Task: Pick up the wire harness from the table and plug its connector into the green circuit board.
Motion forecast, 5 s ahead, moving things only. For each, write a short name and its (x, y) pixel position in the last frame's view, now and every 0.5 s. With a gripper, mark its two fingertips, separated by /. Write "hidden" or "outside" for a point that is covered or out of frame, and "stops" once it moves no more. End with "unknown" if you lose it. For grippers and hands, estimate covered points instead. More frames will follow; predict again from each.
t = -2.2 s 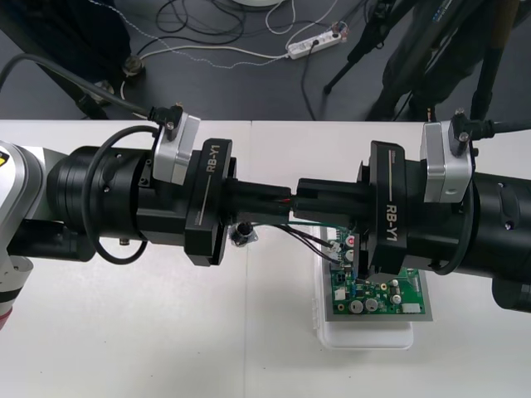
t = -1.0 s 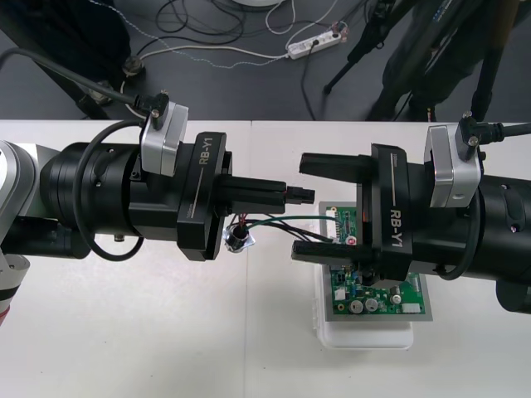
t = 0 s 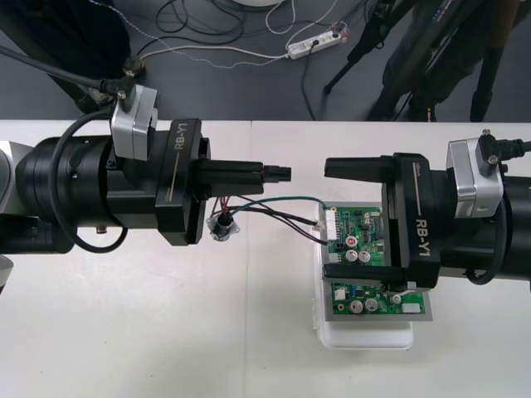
wire harness with black connector: (258, 207) (227, 199) (205, 216) (192, 221) (192, 255) (197, 272) (206, 279) (219, 275) (235, 269) (247, 268) (257, 268)
robot's left gripper: (259, 186)/(259, 183) (216, 175)/(216, 173) (189, 200)/(189, 197) (176, 206)/(176, 204) (183, 243)/(183, 241) (189, 266)/(189, 265) (198, 272)/(198, 270) (211, 272)/(211, 270) (228, 262)/(228, 260) (240, 267)/(241, 266) (254, 266)/(254, 264)
robot's right gripper: (322, 262)/(323, 170) (348, 262)/(340, 179) (373, 267)/(362, 190) (393, 247)/(388, 178) (428, 254)/(421, 189) (448, 274)/(436, 213) (464, 297)/(447, 239) (469, 296)/(451, 238) (455, 290)/(440, 235) (456, 281)/(444, 228) (447, 285)/(437, 232)

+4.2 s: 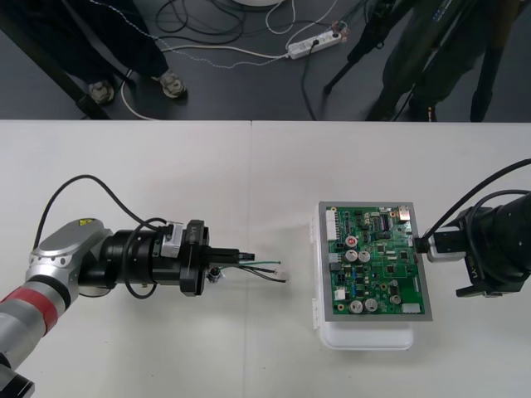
wire harness with black connector: (241, 268) (251, 268) (261, 268) (271, 269) (279, 270) (287, 271) (288, 272) stops
robot's left gripper: (234, 263)/(235, 262) (244, 269)/(244, 267) (261, 265)/(261, 263) (277, 271)/(277, 270) (291, 271)/(291, 269) (299, 271)/(299, 270) (301, 275)/(301, 273) (305, 276)/(305, 275) stops
robot's right gripper: (458, 285)/(445, 231) (452, 282)/(442, 230) (446, 282)/(435, 230) (440, 286)/(431, 234) (432, 288)/(422, 237) (430, 282)/(420, 231) (425, 284)/(414, 233) stops

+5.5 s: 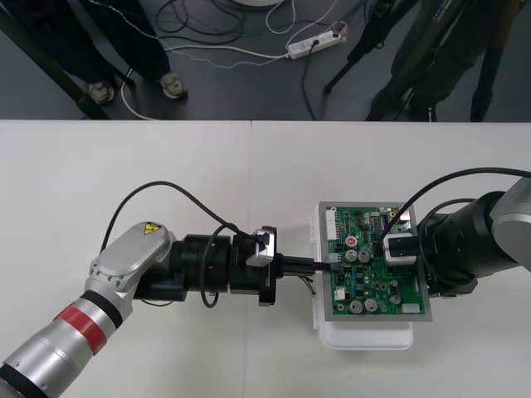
robot's left gripper: (309, 274)/(308, 272) (311, 273)/(311, 272) (315, 274)/(315, 272) (316, 275)/(316, 273) (316, 278)/(316, 269) (296, 295)/(295, 242) (260, 288)/(259, 232) (229, 254)/(228, 198) (203, 235)/(205, 177) (161, 222)/(164, 166) (134, 231)/(143, 172)
robot's right gripper: (423, 286)/(414, 235) (423, 286)/(414, 235) (423, 287)/(414, 236) (424, 287)/(414, 236) (424, 287)/(414, 236) (423, 286)/(413, 236) (428, 277)/(420, 226) (447, 265)/(433, 214) (449, 254)/(429, 198) (452, 237)/(431, 174) (448, 232)/(426, 167)

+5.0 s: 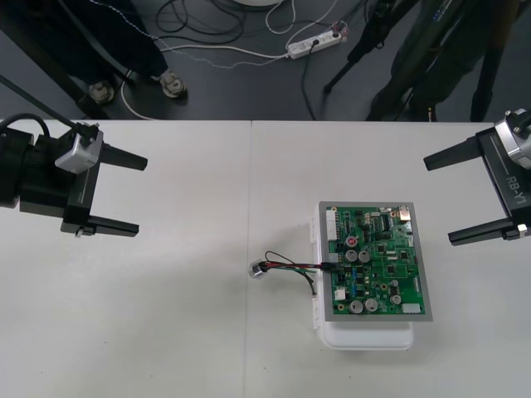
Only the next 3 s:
robot's left gripper: (134, 231)/(143, 172) (122, 241)/(137, 182) stops
robot's right gripper: (448, 232)/(426, 167) (438, 226)/(423, 159) (440, 242)/(431, 178) (452, 230)/(447, 167) (455, 233)/(449, 170) stops

